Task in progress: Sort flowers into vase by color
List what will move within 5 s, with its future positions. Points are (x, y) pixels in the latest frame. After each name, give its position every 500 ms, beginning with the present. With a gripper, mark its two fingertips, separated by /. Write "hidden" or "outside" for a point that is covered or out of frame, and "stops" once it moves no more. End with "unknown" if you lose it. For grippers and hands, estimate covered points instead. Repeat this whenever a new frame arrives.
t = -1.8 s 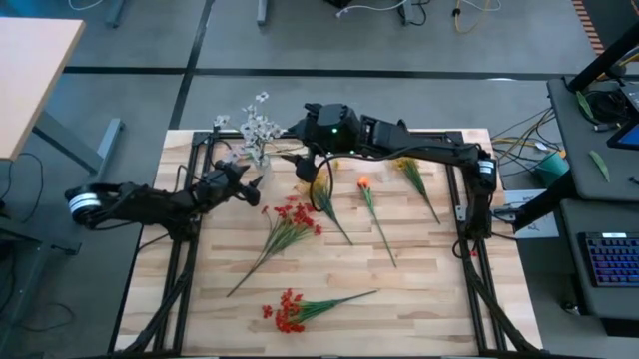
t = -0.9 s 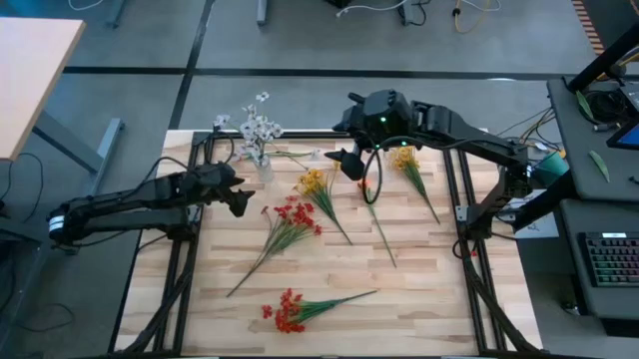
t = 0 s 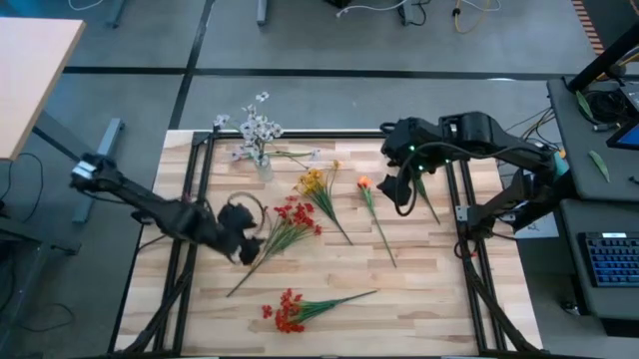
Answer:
dark red flower bunch: (285, 232) (285, 232) (285, 232) (301, 222) (316, 212) (332, 202) (346, 207) (359, 211) (365, 211) (382, 187) (408, 136)
robot's left gripper: (258, 227)/(266, 241) (261, 246)/(269, 261) (263, 252)/(266, 256) (272, 255)/(272, 255) (286, 243)/(286, 243) (309, 231)/(309, 231) (331, 235)/(331, 235) (334, 232)/(334, 232) (334, 231)/(334, 233) (317, 225)/(320, 238) (310, 219)/(313, 231)
robot's right gripper: (379, 188)/(389, 168) (382, 209)/(389, 187) (387, 221)/(392, 196) (401, 218)/(405, 193) (386, 225)/(387, 201) (348, 236)/(346, 212) (332, 241)/(330, 217) (334, 238)/(332, 226) (333, 231)/(333, 231) (354, 207)/(354, 206) (392, 143)/(392, 142)

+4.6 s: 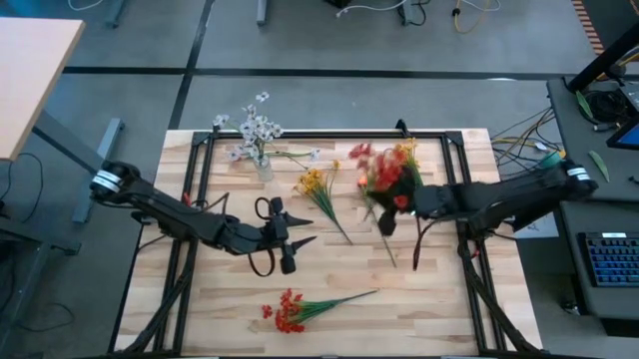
dark red flower bunch: (386, 182) (414, 125) (421, 106) (417, 106) (414, 108) (409, 114) (403, 126) (398, 132) (393, 136) (390, 140) (388, 144)
robot's left gripper: (313, 223)/(316, 236) (309, 216)/(312, 228) (308, 214)/(312, 226) (308, 214)/(312, 226) (308, 214)/(311, 226) (307, 214)/(311, 226) (307, 214)/(311, 226) (306, 214)/(310, 226) (305, 215)/(308, 226) (302, 213)/(306, 225) (300, 212)/(304, 223)
robot's right gripper: (365, 194)/(366, 194) (397, 131)/(397, 131) (402, 118)/(402, 118) (397, 121)/(397, 121) (396, 125)/(396, 124) (392, 128)/(400, 123) (392, 136)/(410, 126) (399, 144)/(418, 133) (415, 145)/(434, 135) (427, 156)/(442, 146) (416, 202)/(433, 190)

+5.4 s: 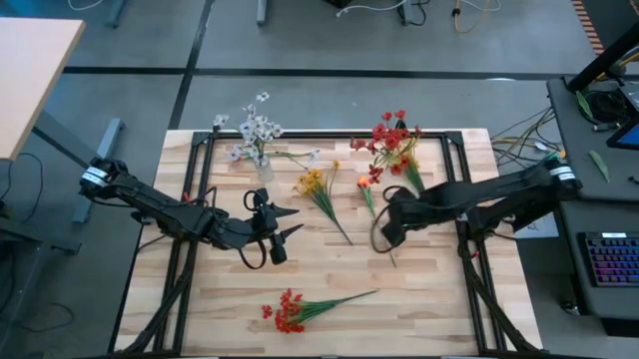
orange tulip: (374, 213) (374, 213) (373, 214) (366, 215) (356, 214) (366, 212) (366, 218) (368, 218) (381, 205) (409, 171) (432, 141)
robot's left gripper: (300, 212)/(304, 223) (302, 214)/(305, 226) (302, 215)/(305, 226) (304, 221)/(306, 233) (307, 260)/(303, 271) (326, 230)/(326, 245) (363, 235)/(362, 253) (360, 230)/(360, 230) (356, 228)/(356, 228) (351, 220)/(352, 232) (350, 216)/(352, 231)
robot's right gripper: (390, 229)/(406, 217) (366, 222)/(380, 208) (363, 219)/(376, 208) (366, 216)/(367, 215) (359, 219)/(359, 218) (363, 223)/(363, 223) (357, 227)/(357, 227) (357, 227)/(357, 225) (353, 225)/(353, 217) (396, 170)/(396, 170) (418, 140)/(418, 140)

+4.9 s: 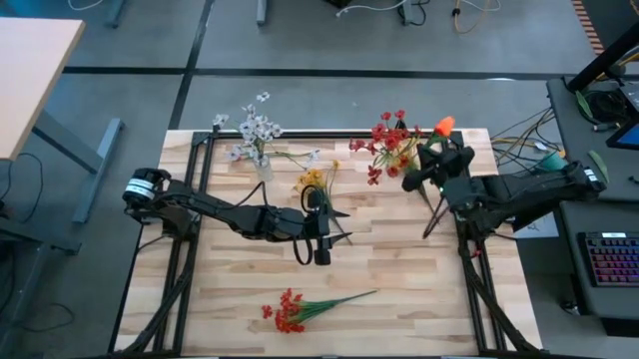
orange tulip: (432, 145) (425, 133) (414, 131) (408, 135) (403, 143) (401, 149) (402, 154) stops
robot's left gripper: (350, 216)/(352, 231) (349, 212)/(351, 227) (346, 211)/(349, 226) (346, 211)/(348, 226) (346, 211)/(348, 226) (345, 212)/(347, 226) (326, 218)/(327, 232) (294, 243)/(293, 258) (279, 257)/(278, 272) (275, 267)/(274, 283) (276, 265)/(276, 281)
robot's right gripper: (417, 144)/(417, 144) (412, 129)/(412, 129) (405, 131)/(405, 131) (402, 131)/(402, 131) (399, 132)/(406, 130) (402, 132)/(419, 126) (405, 142)/(424, 133) (418, 160)/(435, 153) (424, 196)/(440, 188) (400, 273)/(405, 255) (353, 305)/(351, 287)

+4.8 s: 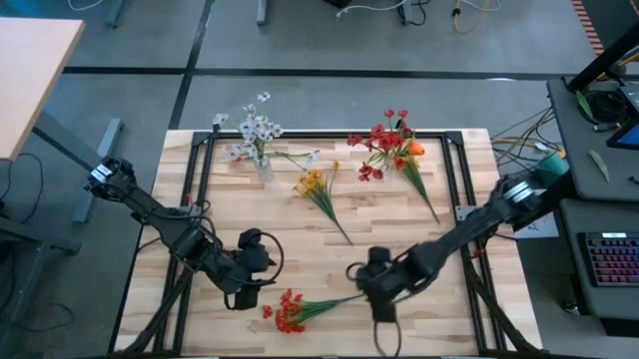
bright red flower bunch: (306, 310) (306, 310) (306, 310) (307, 309) (329, 274) (379, 194) (415, 112) (422, 56) (421, 76) (420, 95) (417, 100)
robot's left gripper: (276, 266)/(275, 281) (276, 266)/(275, 282) (275, 265)/(275, 281) (278, 259)/(278, 275) (277, 246)/(278, 262) (292, 251)/(290, 267) (300, 216)/(300, 232) (298, 208)/(299, 224) stops
robot's right gripper: (367, 299)/(366, 281) (329, 311)/(327, 293) (315, 318)/(313, 300) (316, 311)/(316, 307) (331, 295)/(330, 294) (345, 220)/(345, 219) (402, 108)/(402, 108) (407, 59)/(407, 59) (416, 79)/(416, 79) (410, 103)/(410, 103) (408, 106)/(408, 106)

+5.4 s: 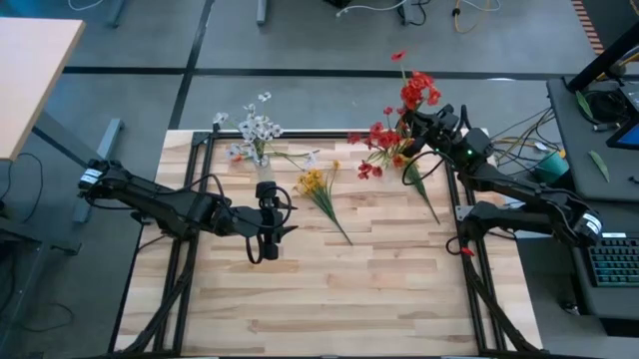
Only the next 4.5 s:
bright red flower bunch: (414, 104) (411, 109) (407, 114) (402, 119) (396, 124) stops
robot's left gripper: (297, 209)/(298, 224) (297, 209)/(298, 224) (297, 209)/(298, 224) (297, 209)/(298, 224) (297, 209)/(298, 224) (297, 209)/(298, 224) (295, 204)/(296, 220) (295, 198)/(297, 214) (285, 184)/(288, 202) (280, 182)/(283, 200)
robot's right gripper: (403, 108)/(404, 107) (401, 110)/(405, 106) (399, 112)/(407, 104) (397, 118)/(407, 109) (404, 121)/(415, 114) (429, 126)/(442, 122) (439, 156)/(452, 153) (425, 186)/(437, 180) (414, 203)/(426, 197) (415, 205)/(428, 198)

